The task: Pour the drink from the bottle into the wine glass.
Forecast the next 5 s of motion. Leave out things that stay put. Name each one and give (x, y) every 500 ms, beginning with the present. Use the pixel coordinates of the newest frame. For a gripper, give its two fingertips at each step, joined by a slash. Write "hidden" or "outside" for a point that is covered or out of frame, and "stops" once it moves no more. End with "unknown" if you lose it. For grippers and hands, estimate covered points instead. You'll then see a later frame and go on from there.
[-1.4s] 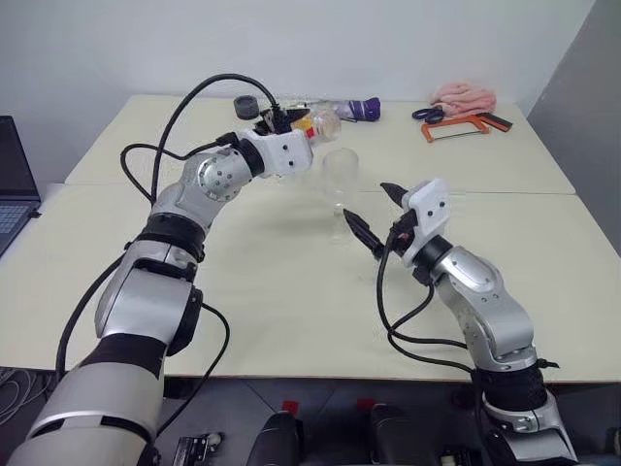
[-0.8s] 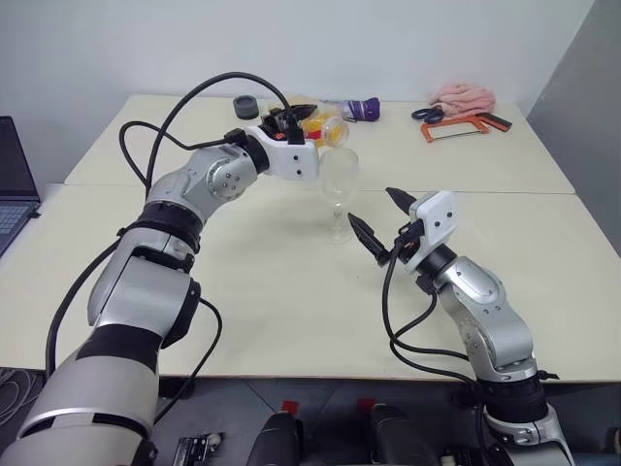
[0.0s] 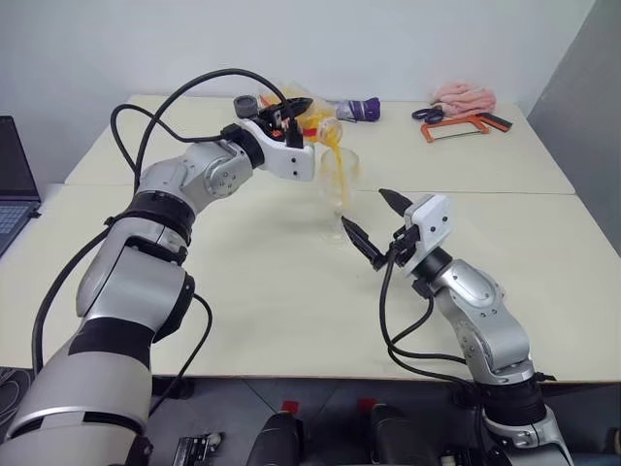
clear plastic juice bottle with red stripe: (297, 110) (298, 105) (293, 102) (292, 100) (292, 100) (293, 97) (292, 99) (290, 102) (255, 139) (214, 178) (203, 192)
left gripper: (313, 99)/(301, 128) (315, 94)/(302, 123) (310, 91)/(296, 120) (309, 90)/(296, 119) (309, 90)/(295, 119) (310, 88)/(296, 117) (310, 89)/(296, 118) (305, 83)/(301, 114) (250, 122)/(269, 140) (189, 165)/(224, 169) (178, 185)/(218, 189)
right gripper: (341, 216)/(378, 189) (339, 219)/(376, 192) (341, 219)/(377, 192) (341, 219)/(377, 192) (341, 220)/(378, 193) (342, 221)/(378, 194) (342, 222)/(378, 196) (341, 222)/(378, 195) (322, 229)/(356, 196) (295, 247)/(322, 205) (284, 257)/(307, 213)

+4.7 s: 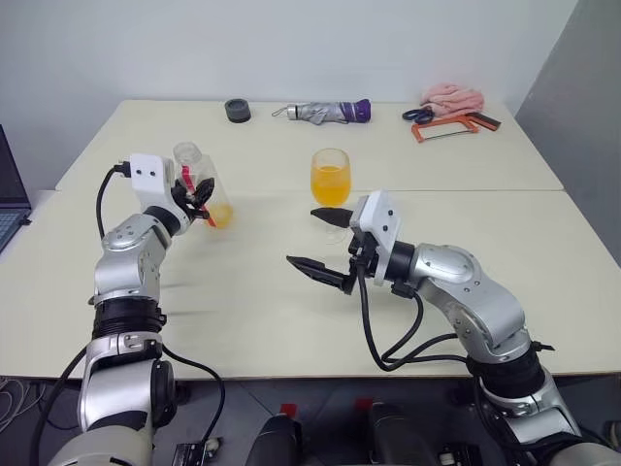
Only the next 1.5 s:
left gripper: (178, 175)/(213, 178) (179, 192)/(220, 196) (180, 204)/(220, 212) (186, 238)/(229, 243)
right gripper: (286, 256)/(310, 212) (282, 257)/(306, 214) (310, 280)/(332, 241) (364, 252)/(398, 233)

